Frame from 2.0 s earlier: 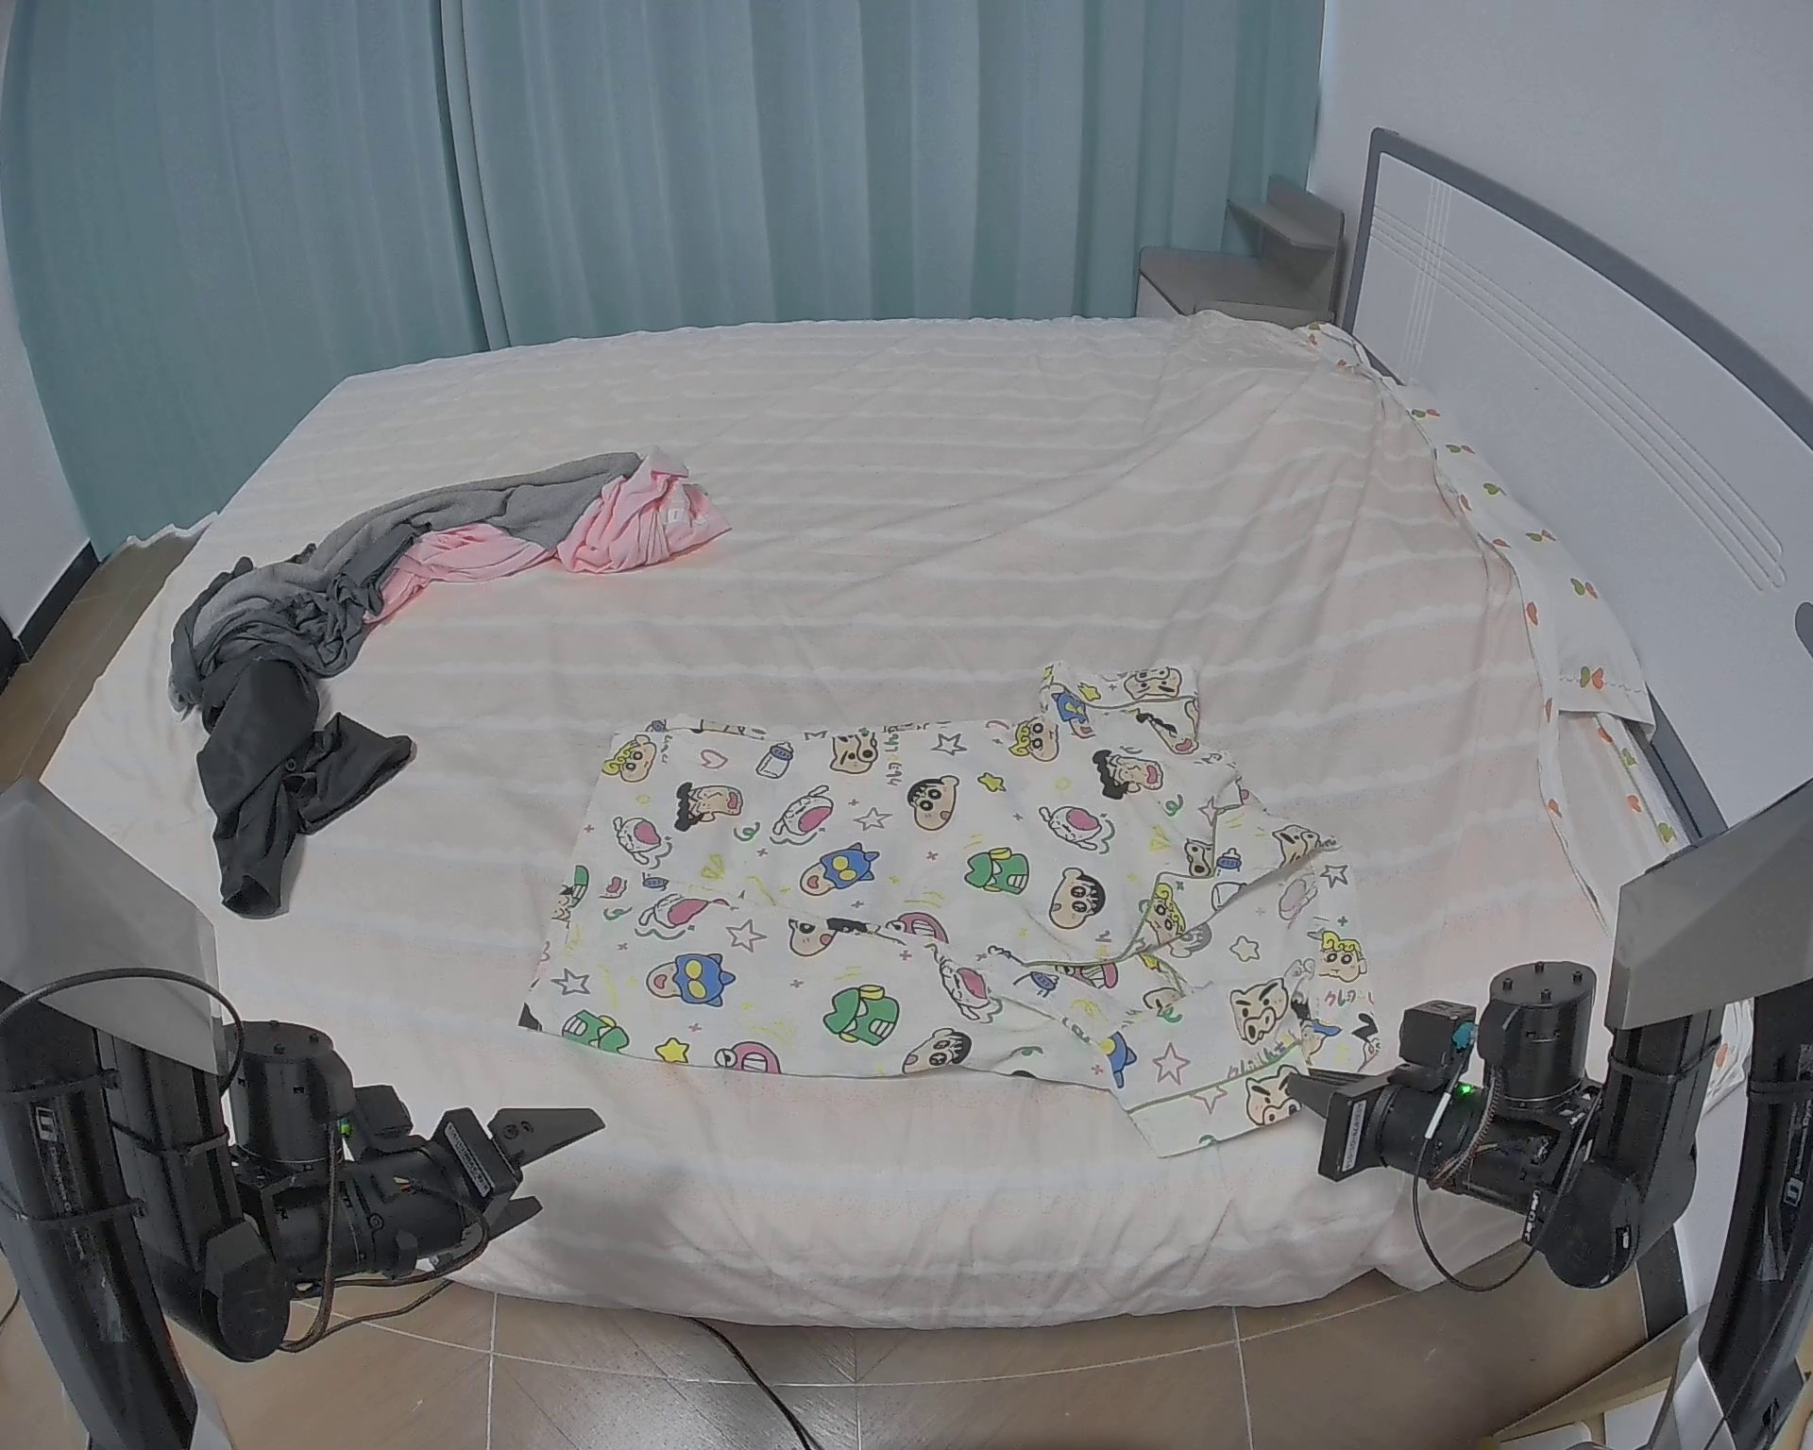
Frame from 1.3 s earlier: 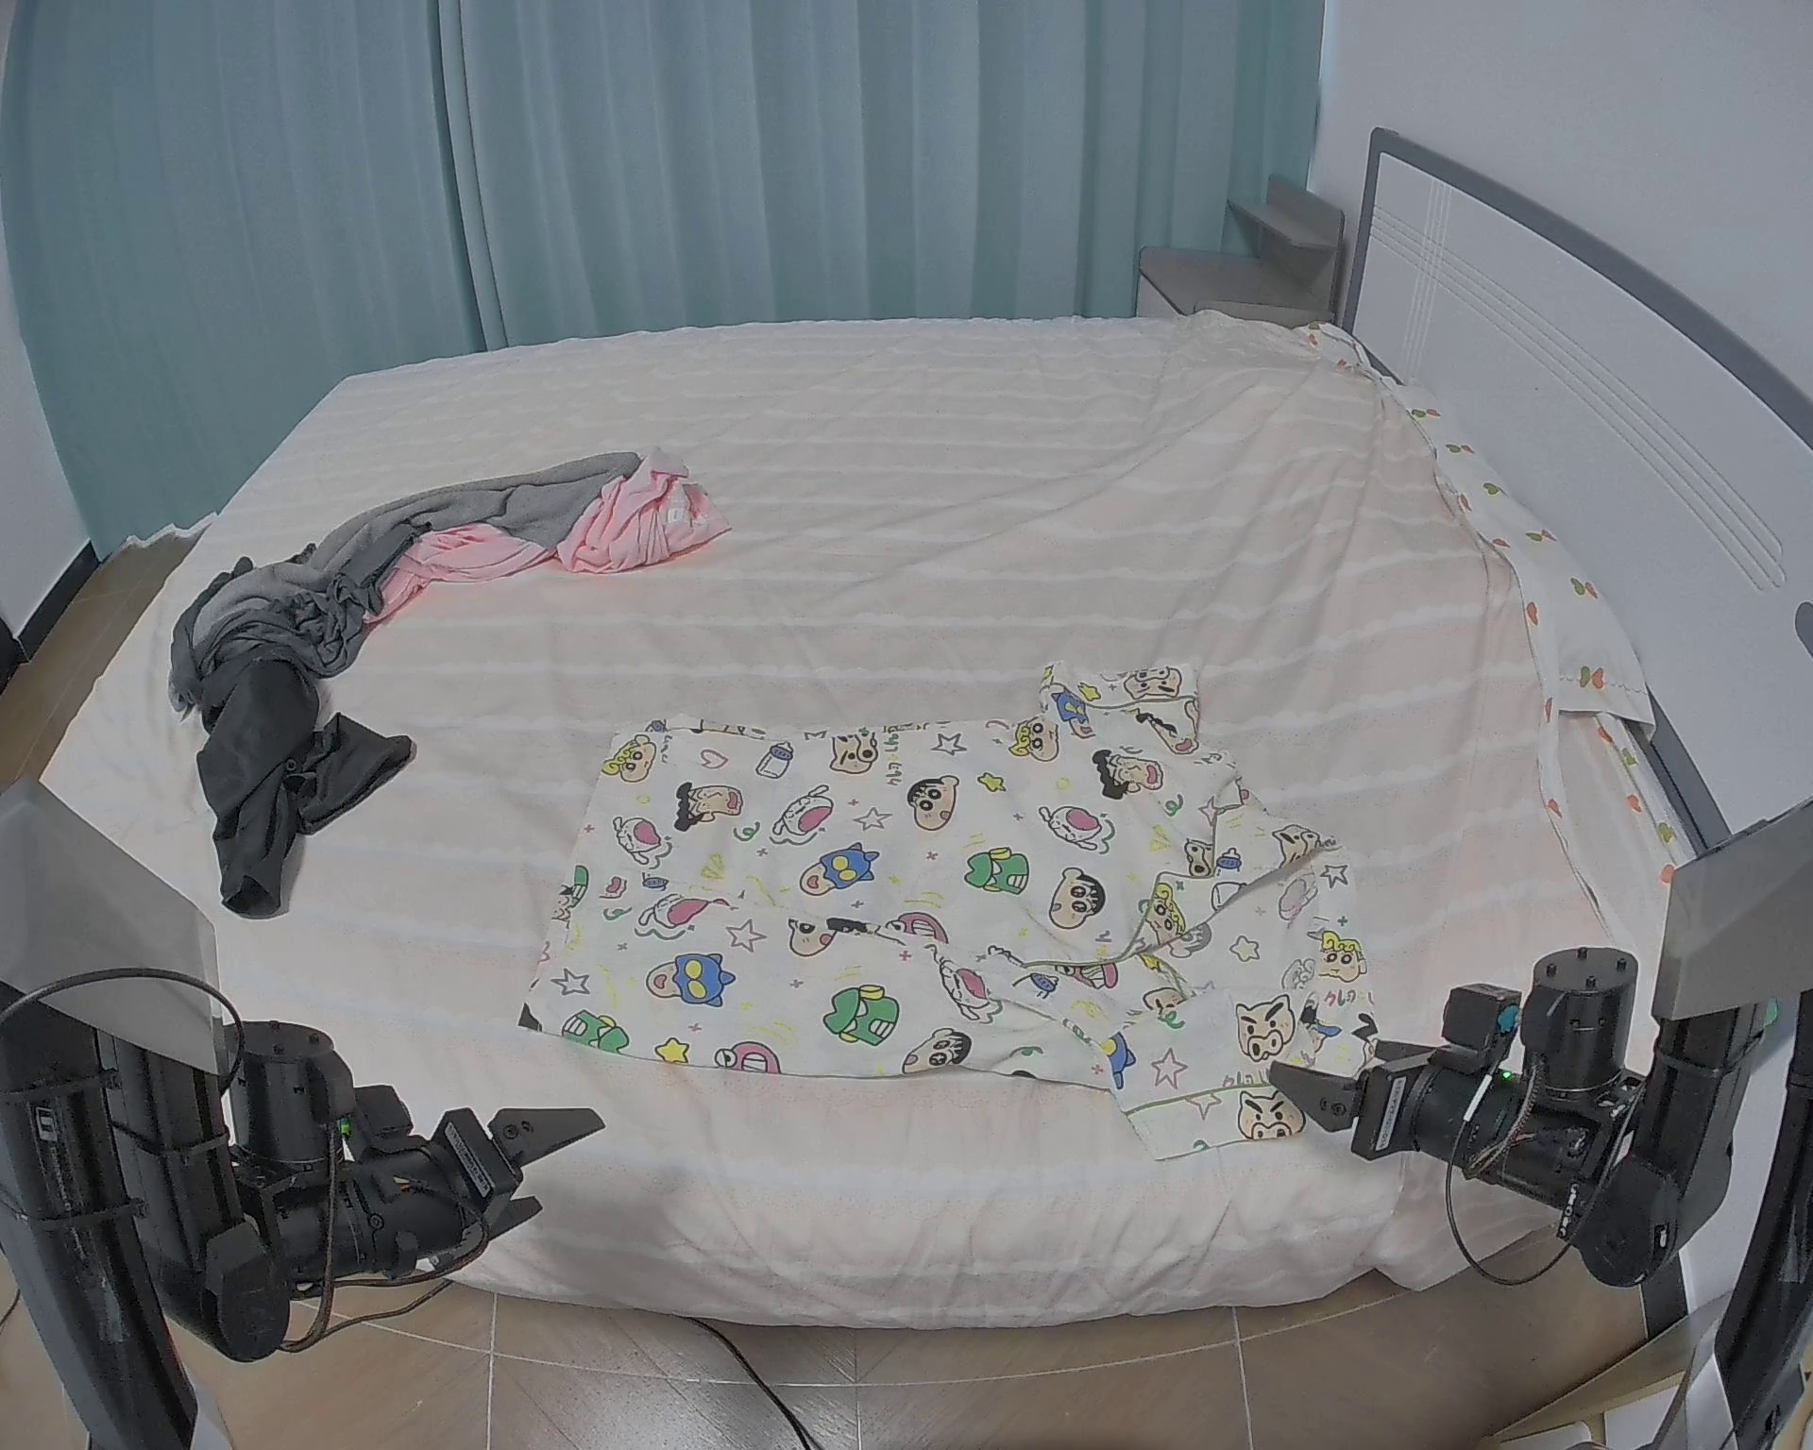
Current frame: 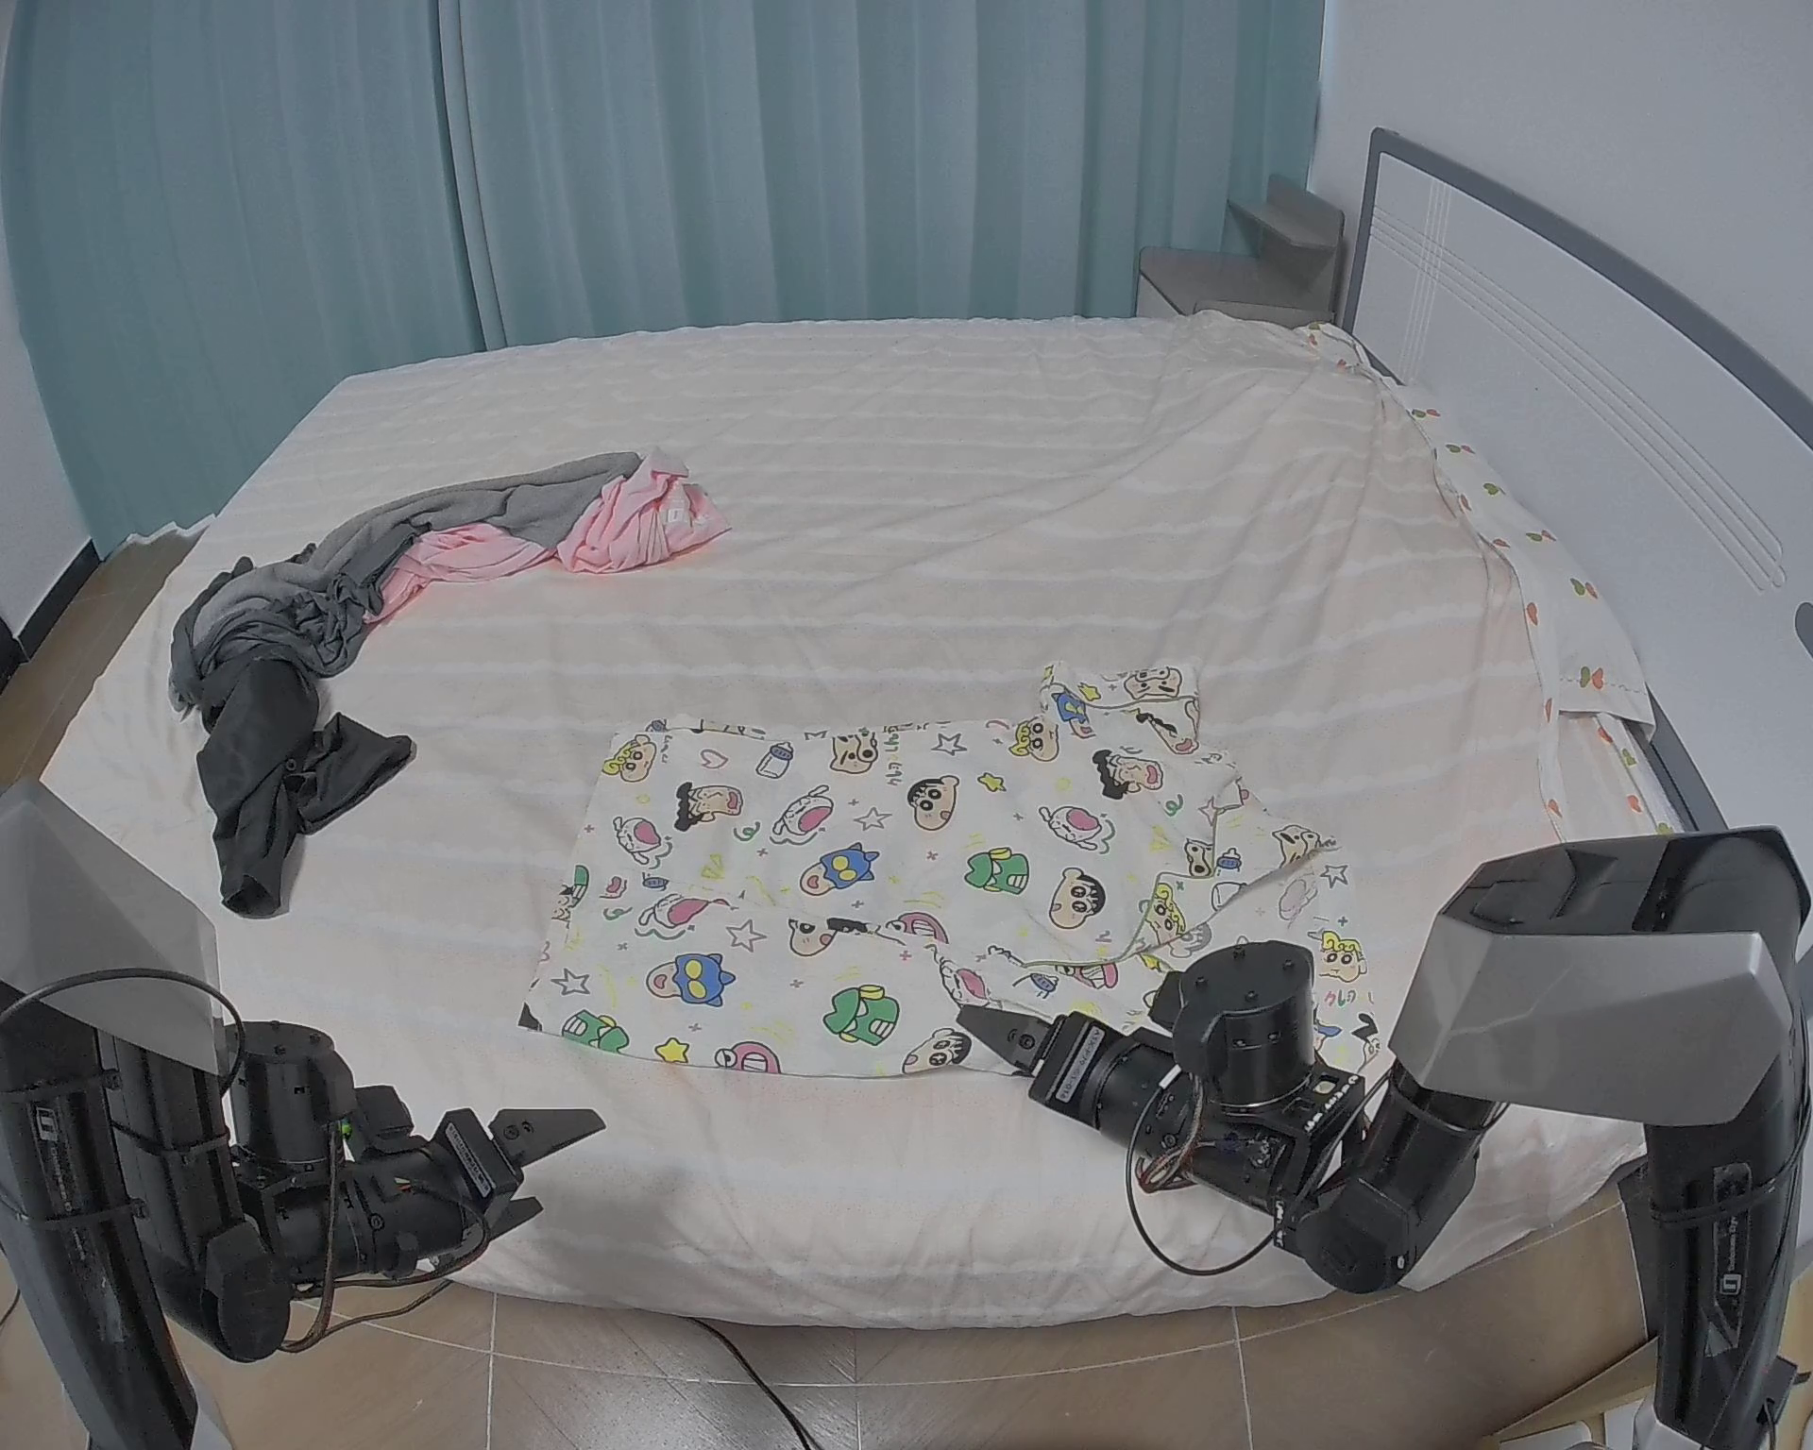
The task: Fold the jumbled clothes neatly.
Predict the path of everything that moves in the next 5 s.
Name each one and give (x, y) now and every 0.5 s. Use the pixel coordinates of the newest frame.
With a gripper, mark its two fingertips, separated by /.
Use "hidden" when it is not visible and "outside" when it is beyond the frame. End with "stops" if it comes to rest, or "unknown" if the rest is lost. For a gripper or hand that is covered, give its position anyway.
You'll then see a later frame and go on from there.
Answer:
white cartoon-print pajama shirt: (949, 903) (949, 903) (949, 903) (949, 908) (949, 929) (952, 1000) (956, 1081) (957, 1107) stops
robot's left gripper: (534, 1202)/(591, 1123) (534, 1202)/(591, 1123) (534, 1203)/(591, 1124) (530, 1200)/(588, 1121) (557, 1202)/(631, 1133) (573, 1189)/(654, 1128) (559, 1190)/(643, 1127) (569, 1073)/(657, 1018) (581, 901)/(684, 865) (611, 895)/(717, 887) (629, 909)/(733, 903)
robot's right gripper: (970, 998)/(1067, 1049) (996, 970)/(1100, 1009) (996, 913)/(1100, 952) (1051, 947)/(1157, 987) (1262, 924)/(1349, 977) (1296, 928)/(1379, 981) (1294, 934)/(1377, 986) (1287, 938)/(1371, 987) (1282, 977)/(1372, 1017) (1285, 1043)/(1380, 1073) (1284, 1039)/(1377, 1070)

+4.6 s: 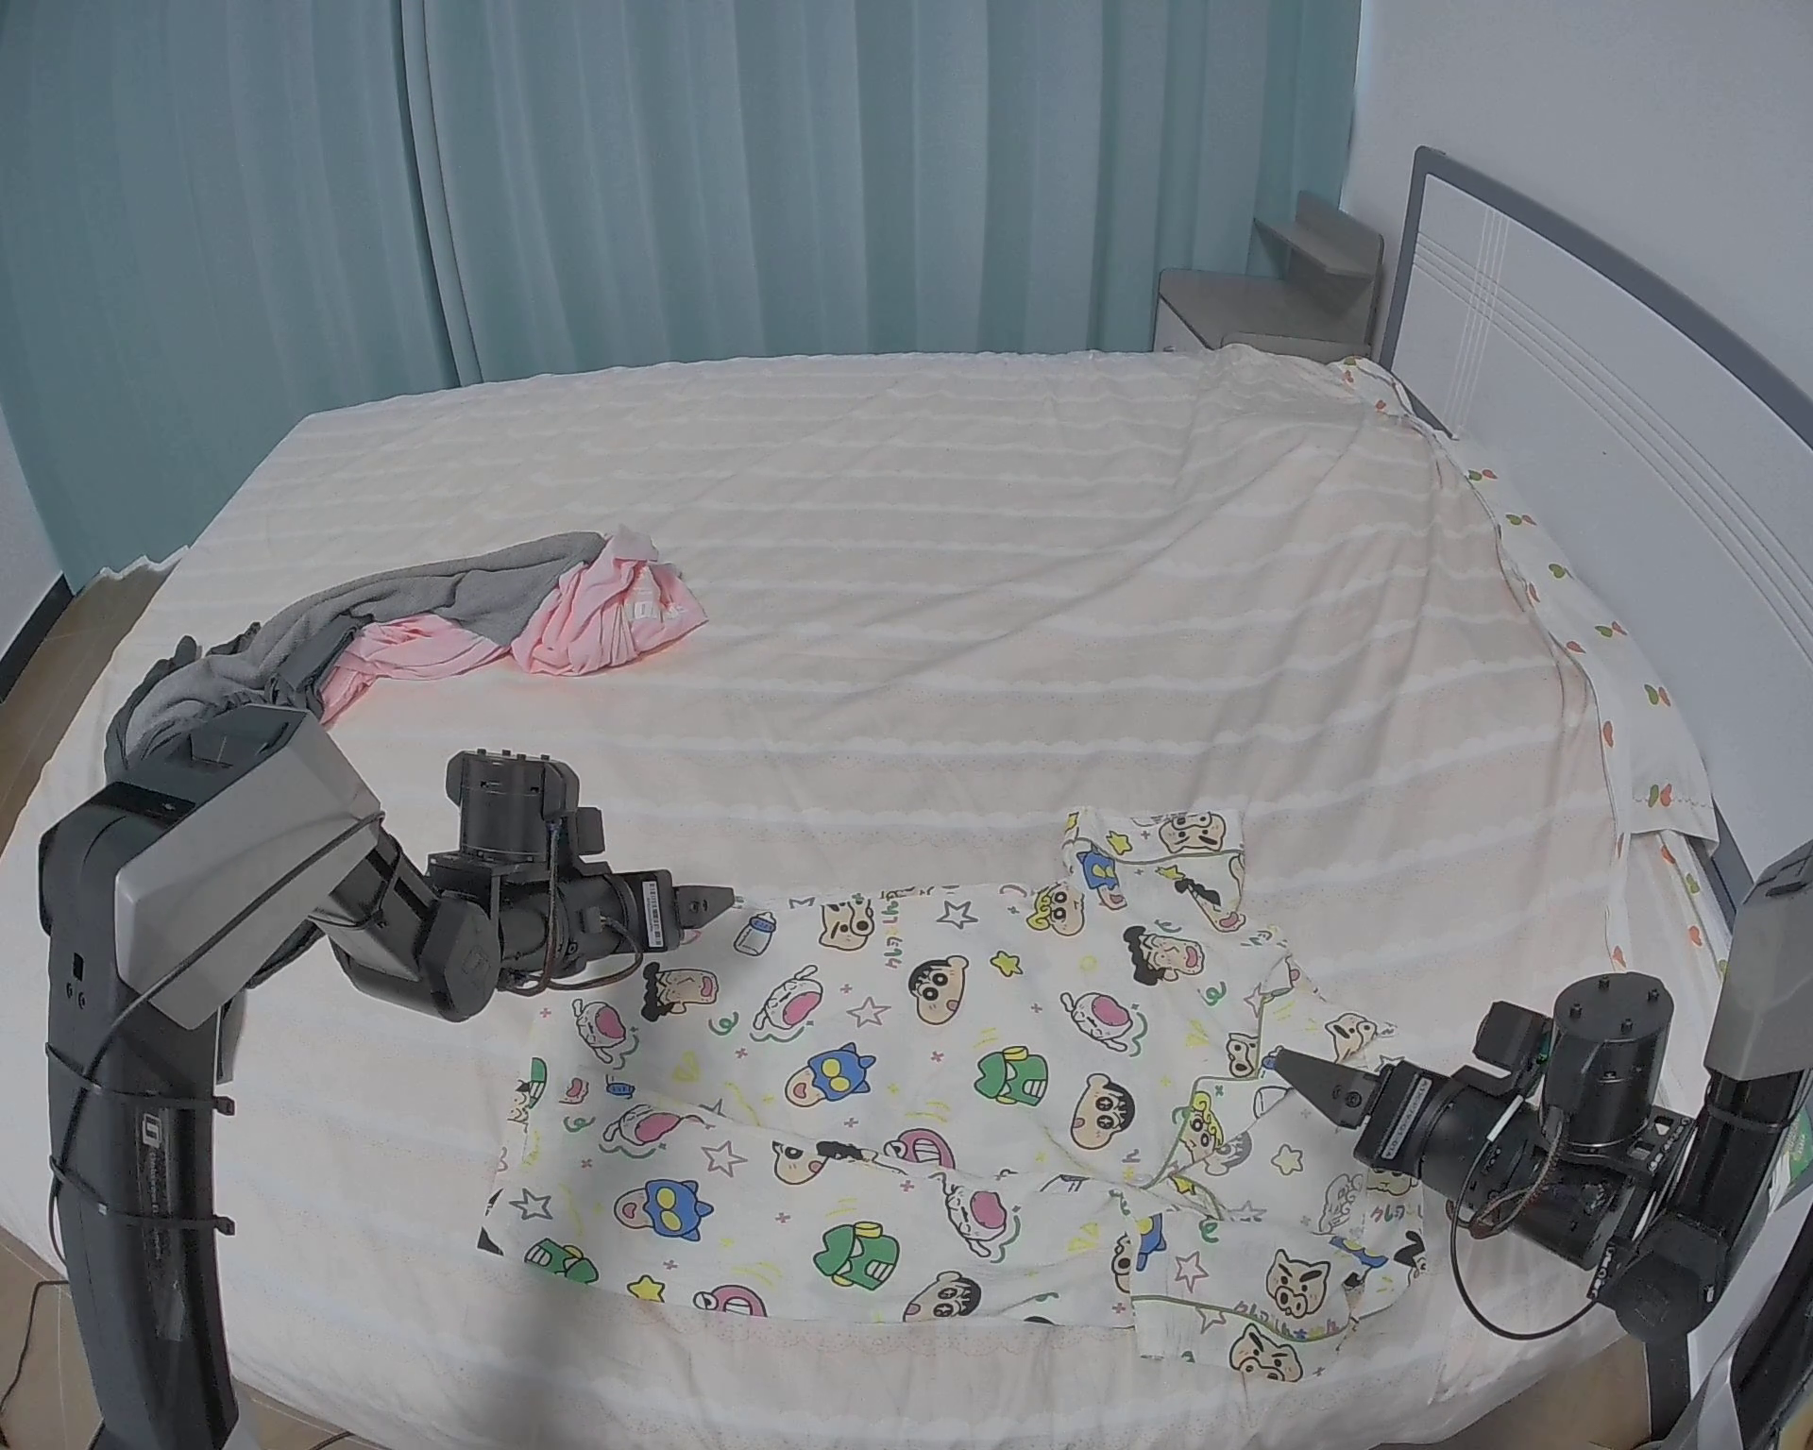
robot's left gripper: (616, 900)/(721, 893) (638, 910)/(725, 906) (664, 891)/(669, 891) (646, 882)/(651, 882) (639, 892)/(644, 891) (636, 895)/(641, 894) (622, 863)/(627, 863) (630, 857)/(635, 857) (581, 833)/(678, 816) (602, 891)/(714, 904) (598, 907)/(709, 921)
robot's right gripper: (1285, 1044)/(1379, 1074) (1282, 1029)/(1375, 1061) (1254, 933)/(1349, 969) (1213, 789)/(1306, 829) (1144, 823)/(1238, 855) (1183, 840)/(1188, 841) (1221, 770)/(1226, 772) (1222, 781)/(1227, 782) (1212, 838)/(1216, 839) (1213, 883)/(1218, 884) (1184, 898)/(1189, 900)

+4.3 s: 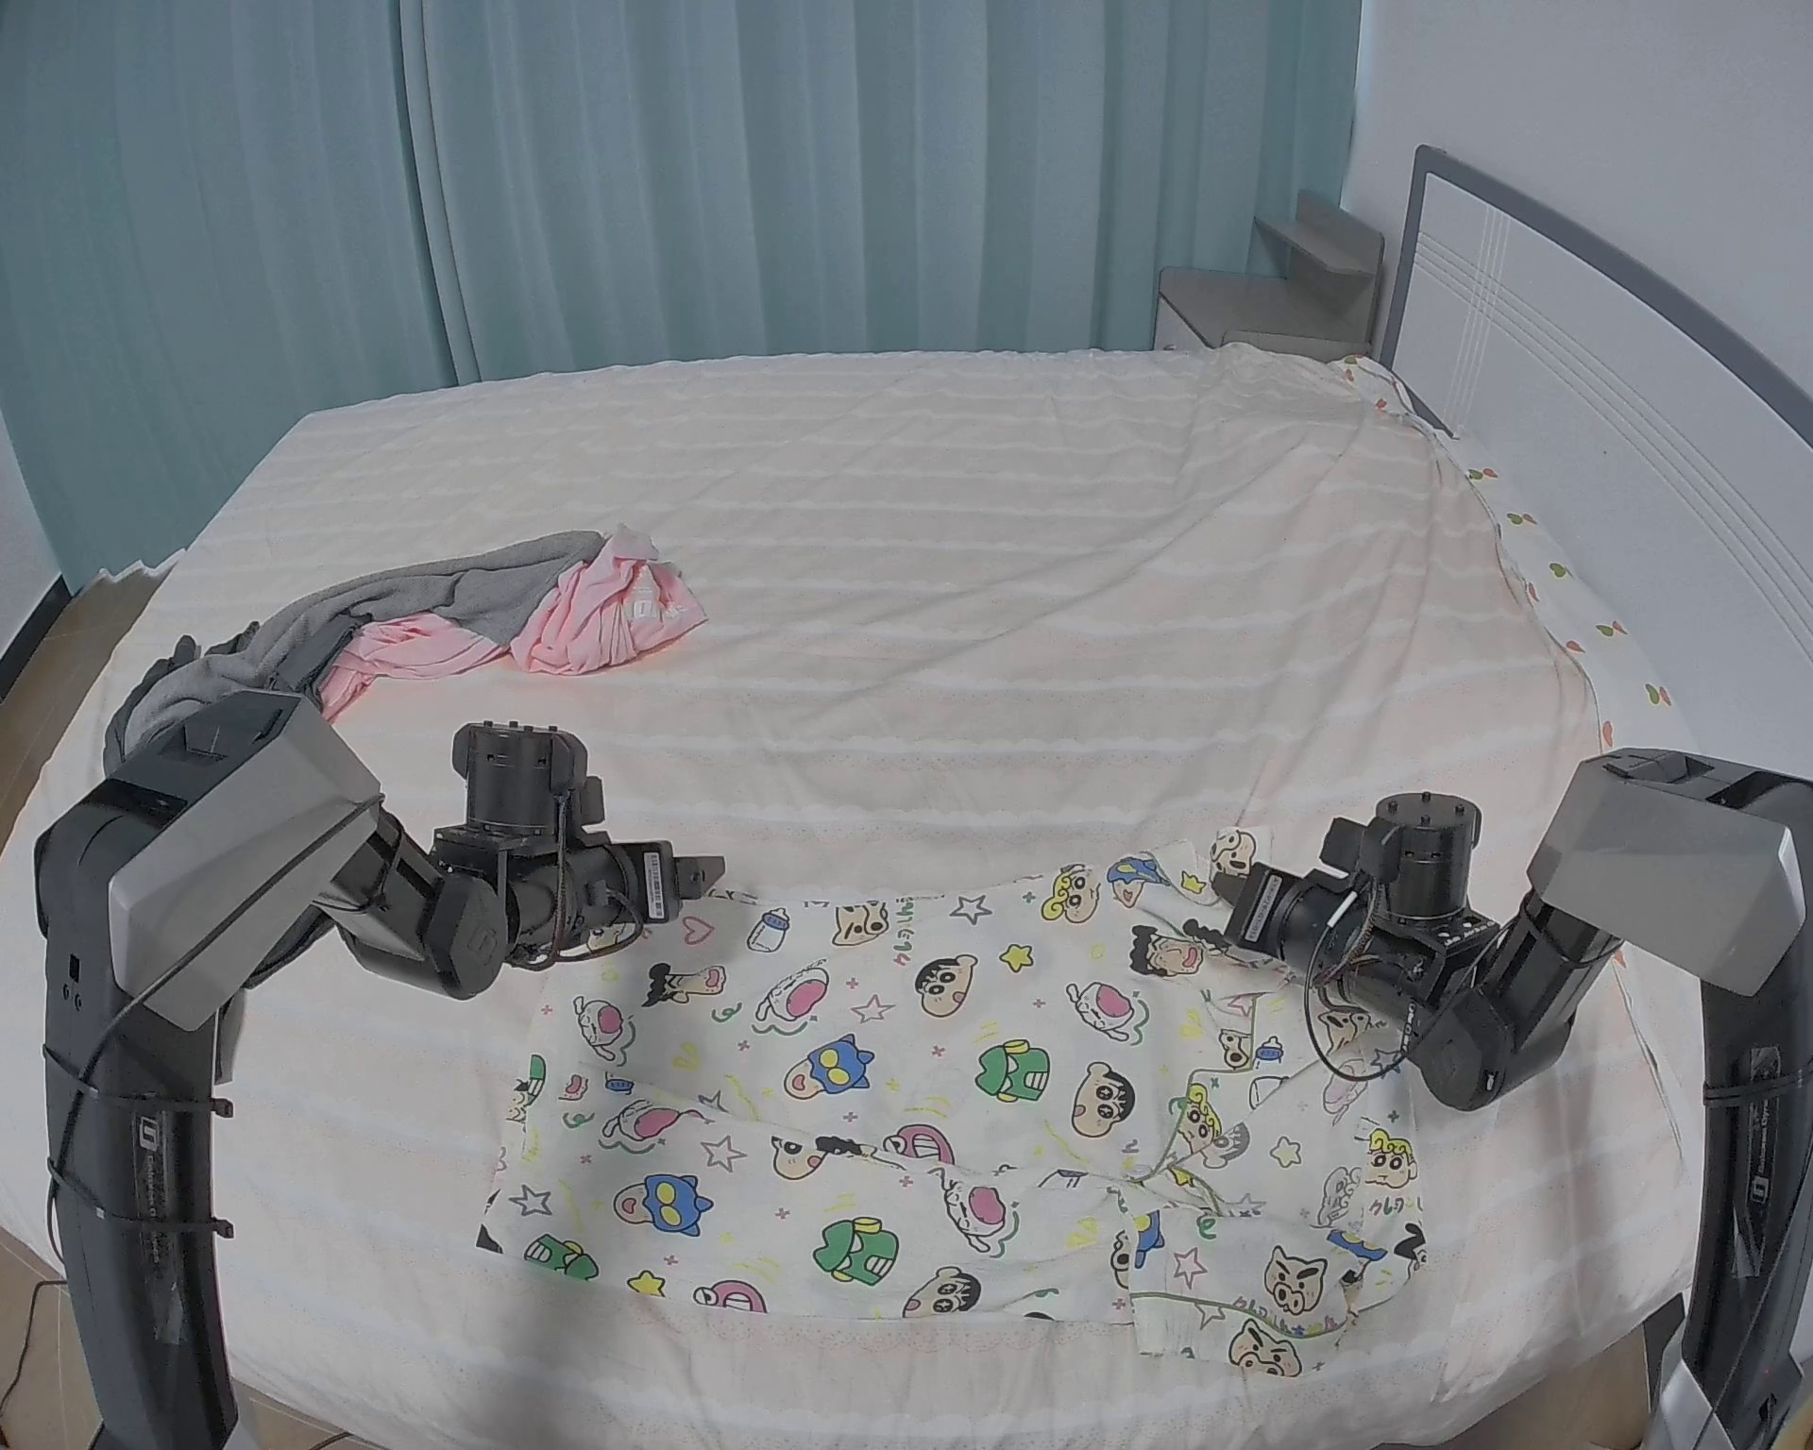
white cartoon-print pajama shirt: (966, 1107) (966, 1108) (966, 1109) (966, 1110) (966, 1115) (966, 1120) (963, 1147) (960, 1172) stops
robot's left gripper: (599, 865)/(710, 866) (594, 910)/(706, 925) (612, 909)/(720, 921) (668, 892)/(673, 893) (653, 870)/(658, 870) (637, 897)/(642, 898) (625, 976)/(631, 977) (605, 1084)/(611, 1085) (603, 1118)/(609, 1119) (540, 1143)/(658, 1163) (484, 1102)/(588, 1070)
robot's right gripper: (1217, 869)/(1222, 871) (1191, 897)/(1196, 898) (1187, 895)/(1192, 897) (1191, 881)/(1196, 882) (1205, 846)/(1210, 848) (1227, 886)/(1232, 888) (1261, 991)/(1265, 991) (1274, 1097)/(1279, 1097) (1277, 1149)/(1282, 1148) (1239, 1165)/(1335, 1156) (1321, 1076)/(1412, 1082)

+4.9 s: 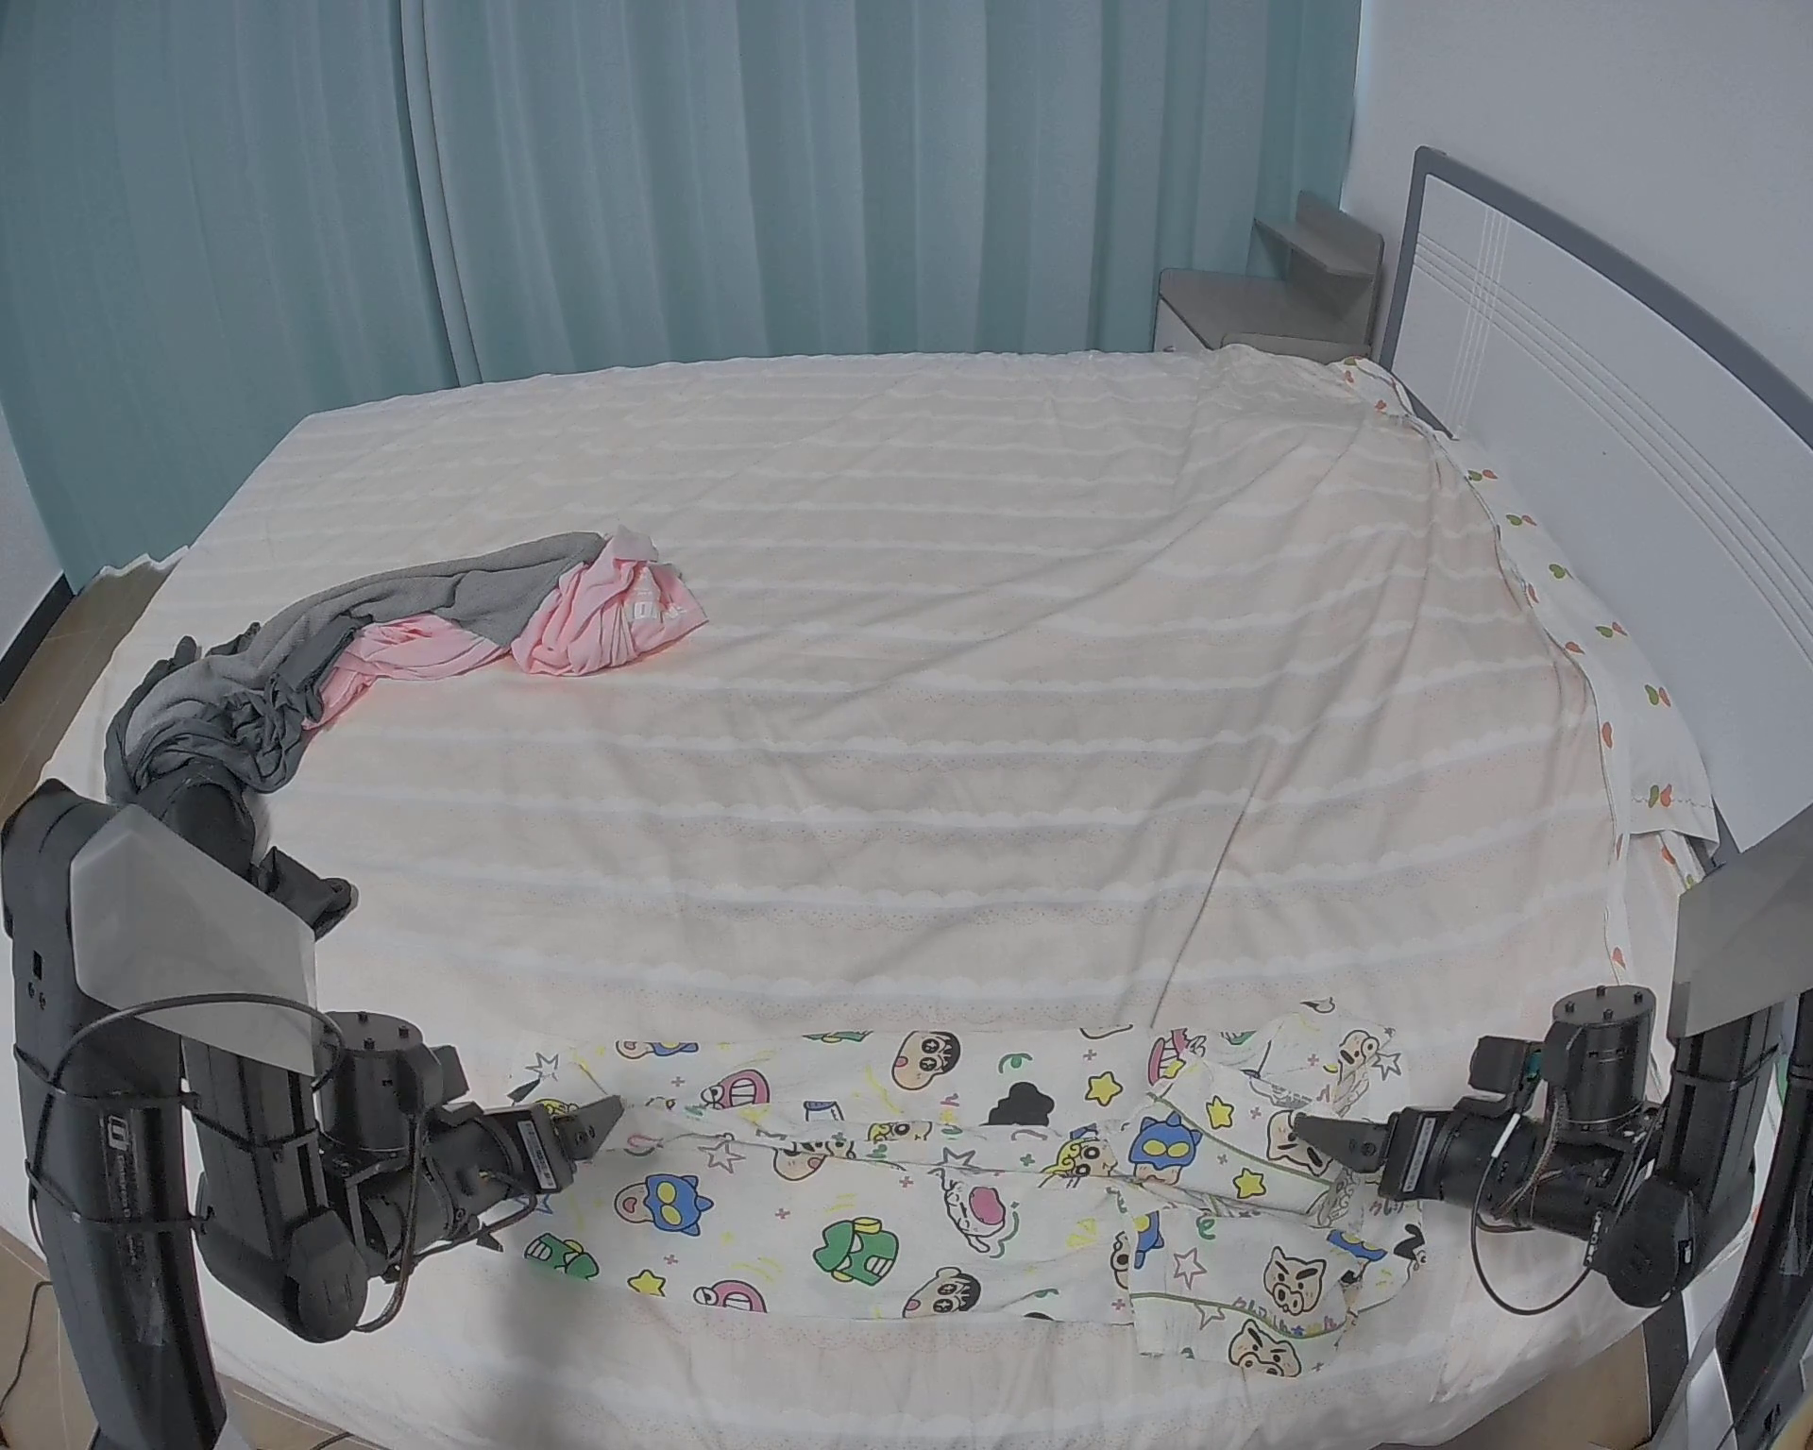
robot's left gripper: (493, 1113)/(603, 1095) (473, 1095)/(540, 1017) (531, 1184)/(586, 1104) (536, 1199)/(591, 1119) stops
robot's right gripper: (1307, 1102)/(1399, 1105) (1289, 997)/(1385, 998) (1117, 1030)/(1238, 1007) (1069, 1052)/(1194, 1022) (1094, 1065)/(1220, 1035) (1137, 1055)/(1144, 1053) (1103, 1028)/(1110, 1026) (1041, 996)/(1174, 961) (1233, 998)/(1336, 1004) (1238, 1047)/(1335, 1051) (1208, 1042)/(1307, 1042)

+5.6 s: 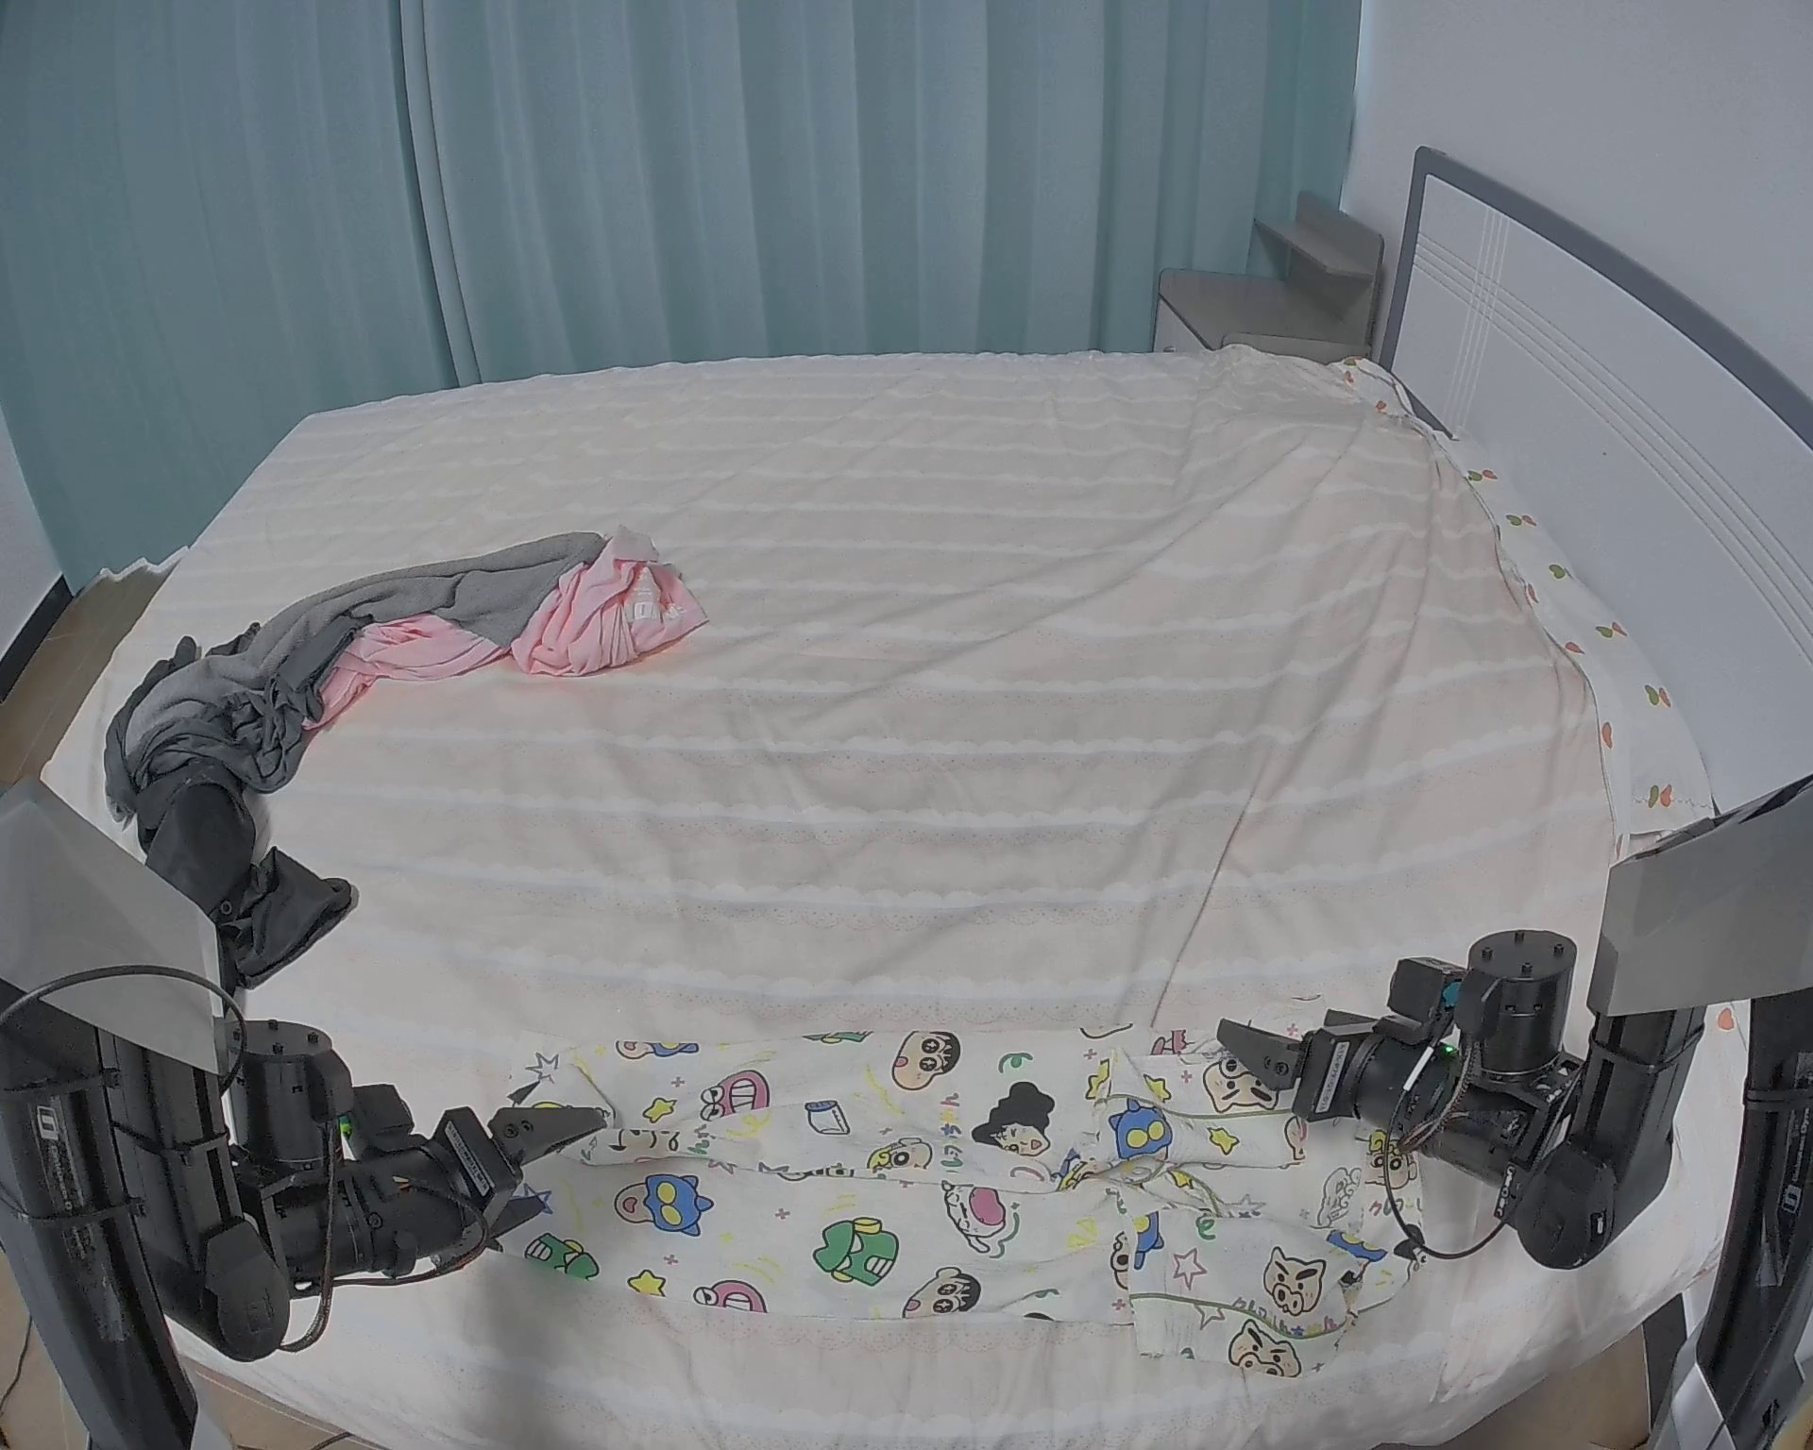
robot's left gripper: (537, 1201)/(592, 1122) (537, 1201)/(592, 1122) (537, 1201)/(593, 1122) (537, 1201)/(592, 1122) (537, 1201)/(592, 1122) (536, 1201)/(592, 1122) (473, 1149)/(559, 1104) (441, 1114)/(548, 1105) (495, 1112)/(603, 1117) (518, 1128)/(626, 1135) (522, 1131)/(631, 1140)
robot's right gripper: (1226, 1009)/(1329, 1003) (1203, 1038)/(1306, 1029) (1204, 1066)/(1293, 1058) (1258, 1057)/(1263, 1056) (1286, 986)/(1290, 986) (1242, 988)/(1343, 987) (1358, 915)/(1454, 955) (1375, 960)/(1468, 1006) (1343, 985)/(1436, 1032) (1328, 997)/(1424, 1041) (1331, 994)/(1426, 1040)

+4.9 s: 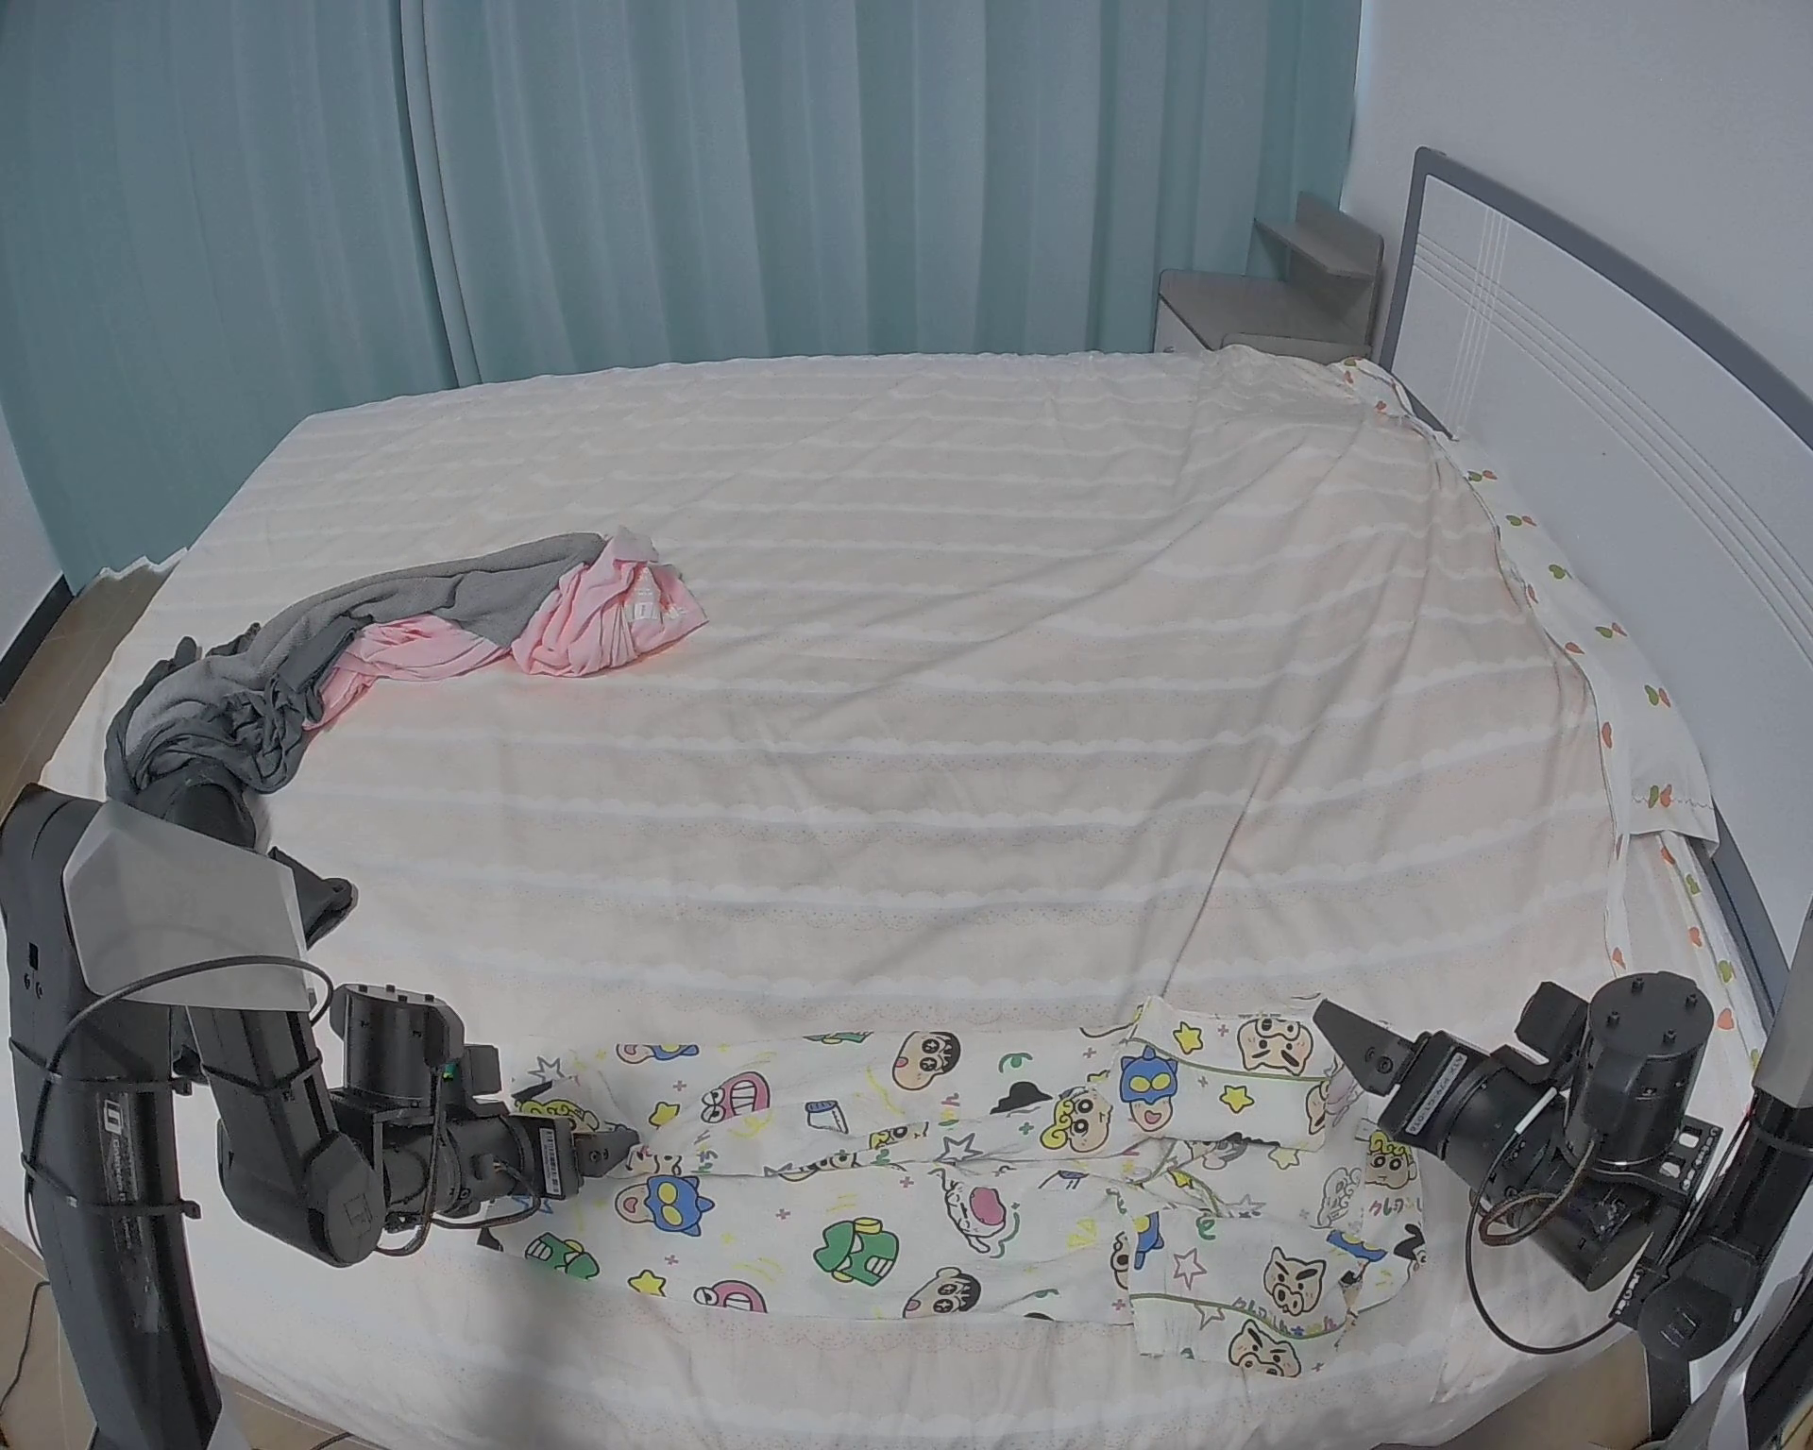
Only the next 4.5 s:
white cartoon-print pajama shirt: (963, 1175) (963, 1175) (936, 1172) (909, 1168) (824, 1158) (700, 1139) (660, 1129) (725, 1138) (802, 1150) (819, 1156)
robot's left gripper: (521, 1130)/(630, 1138) (569, 1138)/(588, 1140) (552, 1127)/(558, 1127) (480, 1091)/(486, 1091) (383, 1054)/(387, 1053) (238, 1002)/(241, 998) (252, 974)/(255, 970) (477, 964)/(482, 962) (821, 997)/(830, 997) (890, 1025)/(902, 1023)

